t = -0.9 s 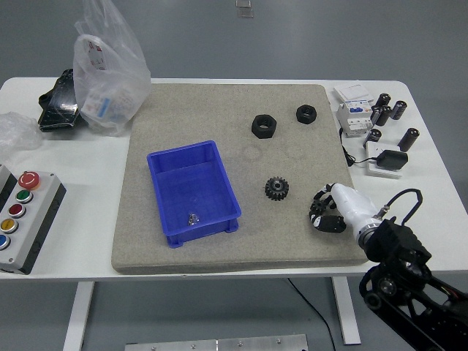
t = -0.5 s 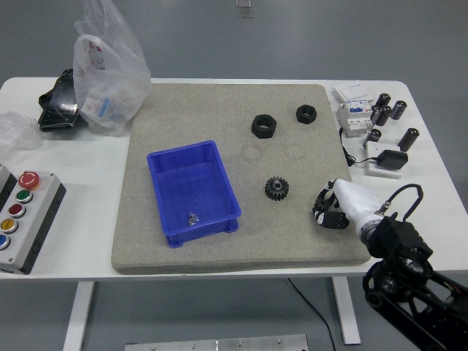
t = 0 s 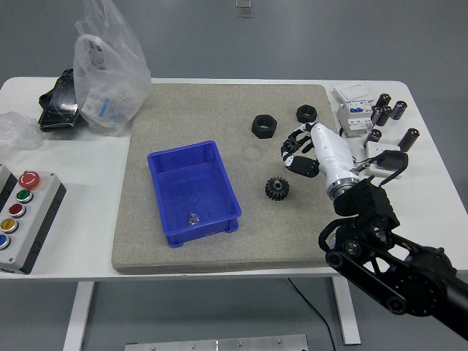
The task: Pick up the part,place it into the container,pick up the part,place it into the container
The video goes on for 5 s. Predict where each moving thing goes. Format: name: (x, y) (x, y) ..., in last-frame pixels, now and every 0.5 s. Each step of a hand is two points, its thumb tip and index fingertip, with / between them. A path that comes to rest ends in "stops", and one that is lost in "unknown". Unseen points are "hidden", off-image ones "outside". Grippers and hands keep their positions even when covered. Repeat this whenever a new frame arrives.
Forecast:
small black gear: (290, 145) (222, 143) (205, 171) (195, 221) (200, 219) stops
large black gear: (277, 188) (277, 188) hidden (277, 188) (277, 188) (277, 188) (278, 183) (257, 146) (200, 154) (198, 167) (198, 164)
white and black five-fingered robot hand: (284, 153)/(289, 137) (220, 152)/(221, 135) (204, 179)/(203, 162) (214, 166)/(214, 145) (258, 182)/(258, 146) (270, 200)/(271, 162) (276, 196)/(276, 168) (253, 157)/(260, 129) (201, 170)/(199, 139) (200, 181)/(197, 154) (201, 178)/(197, 150)

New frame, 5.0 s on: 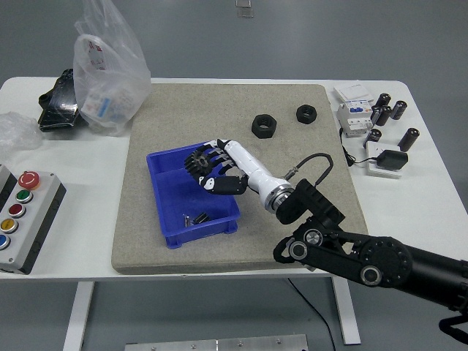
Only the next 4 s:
large black gear: (198, 164) (200, 164) (201, 164) (182, 222) (177, 226) stops
white and black five-fingered robot hand: (201, 178)/(197, 150) (203, 178)/(200, 149) (205, 177)/(201, 148) (200, 174)/(201, 148) (228, 142)/(238, 117) (332, 119)/(345, 105) (347, 105)/(359, 93) (350, 115)/(362, 105) (358, 127)/(368, 118)

